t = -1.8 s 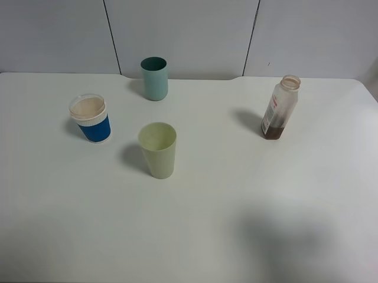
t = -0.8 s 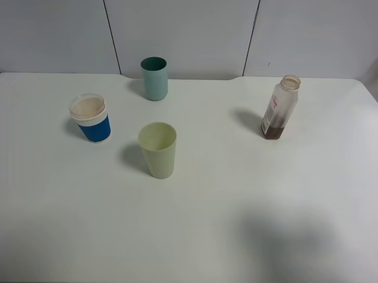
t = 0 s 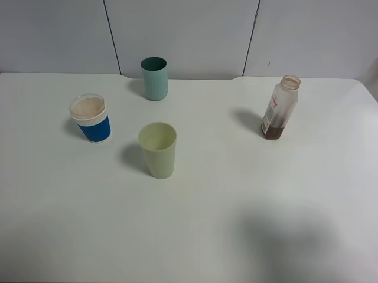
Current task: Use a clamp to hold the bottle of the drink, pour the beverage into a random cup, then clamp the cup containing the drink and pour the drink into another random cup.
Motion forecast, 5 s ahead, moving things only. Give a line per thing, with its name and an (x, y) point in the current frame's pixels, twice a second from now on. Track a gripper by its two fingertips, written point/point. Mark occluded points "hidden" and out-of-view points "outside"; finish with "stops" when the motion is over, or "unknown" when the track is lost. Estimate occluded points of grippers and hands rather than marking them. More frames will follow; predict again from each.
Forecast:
black robot gripper: outside outside outside (339, 65)/(377, 65) (324, 61)/(367, 61) (302, 61)/(349, 62) (281, 99)/(325, 100) (268, 124)/(311, 123) (272, 132)/(315, 129) (281, 145)/(323, 142) (283, 136)/(325, 135)

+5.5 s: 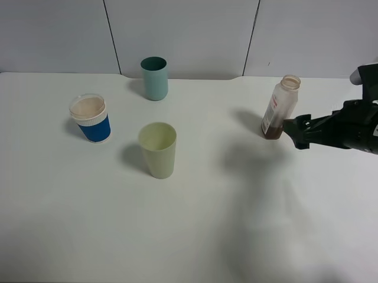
clear plastic drink bottle: (280, 108) (280, 108) (280, 108) (280, 108) (280, 108) (278, 108) (276, 108) (274, 105) (271, 90) (267, 63) (243, 38)
black robot gripper: (283, 125)/(326, 126) (290, 122)/(334, 123) (299, 127)/(345, 129) (276, 161)/(321, 161) (268, 143)/(309, 143) (265, 135)/(299, 135) (262, 126)/(288, 127) (258, 118)/(280, 118) (254, 105)/(277, 105) (250, 83)/(274, 81) (228, 62)/(254, 55)

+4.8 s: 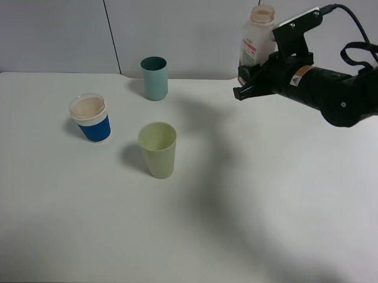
clear plastic drink bottle: (256, 47) (216, 19) (198, 28) (193, 50) (195, 64) (199, 71) (201, 73) (199, 81) (191, 87) (194, 104) (199, 105)
black robot gripper: (240, 71)/(266, 66) (202, 42)/(229, 32) (191, 53)/(215, 39) (193, 76)/(214, 57) (199, 87)/(215, 64) (206, 93)/(216, 65) (207, 94)/(214, 64) (203, 102)/(208, 69) (195, 109)/(200, 75) (200, 125)/(203, 90) (206, 126)/(208, 90)

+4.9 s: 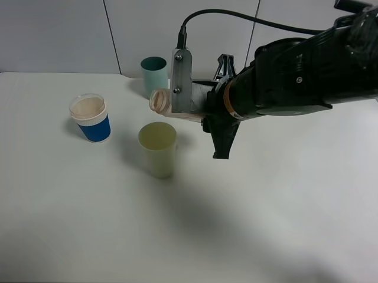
clear plastic drink bottle: (197, 103) (205, 112) (208, 114) (209, 113) (207, 110) (198, 102) (197, 102) (195, 102) (198, 100) stops
black robot gripper: (204, 124)/(206, 88) (213, 131)/(214, 96) (215, 133)/(214, 97) (217, 132)/(215, 96) (216, 129)/(212, 92) (206, 121)/(202, 85) (206, 120)/(200, 84) (206, 118)/(197, 83) (210, 116)/(198, 81) (212, 115)/(200, 81) (212, 114)/(199, 79)

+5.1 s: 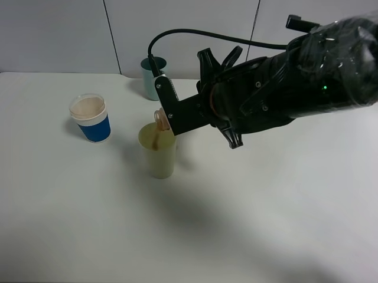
clear plastic drink bottle: (198, 98) (197, 94) (196, 88) (196, 87) (196, 87) (197, 86) (197, 84) (194, 82) (191, 75) (187, 68) (185, 69)
black robot gripper: (212, 113)/(198, 79) (211, 108)/(197, 74) (210, 102)/(194, 68) (211, 101)/(194, 68) (212, 100)/(194, 67) (213, 99)/(194, 67) (213, 97)/(193, 65) (211, 94)/(189, 63) (209, 87)/(186, 57) (206, 80)/(182, 50) (203, 83)/(181, 51)

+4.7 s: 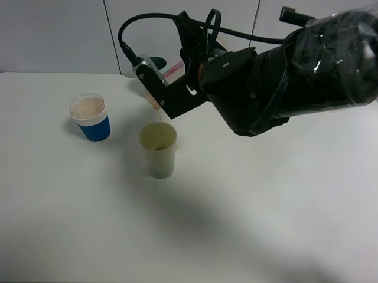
clear plastic drink bottle: (186, 68) (185, 70) (185, 78) (197, 81) (207, 78) (209, 68) (219, 61) (248, 60) (278, 59) (275, 74) (272, 89)
black robot gripper: (204, 80)/(181, 50) (202, 85)/(181, 52) (198, 96)/(186, 59) (199, 100)/(208, 70) (201, 96)/(226, 76) (204, 88)/(229, 71) (211, 81)/(237, 68) (236, 79)/(262, 70) (260, 77)/(286, 72) (258, 90)/(284, 85) (257, 102)/(281, 99)

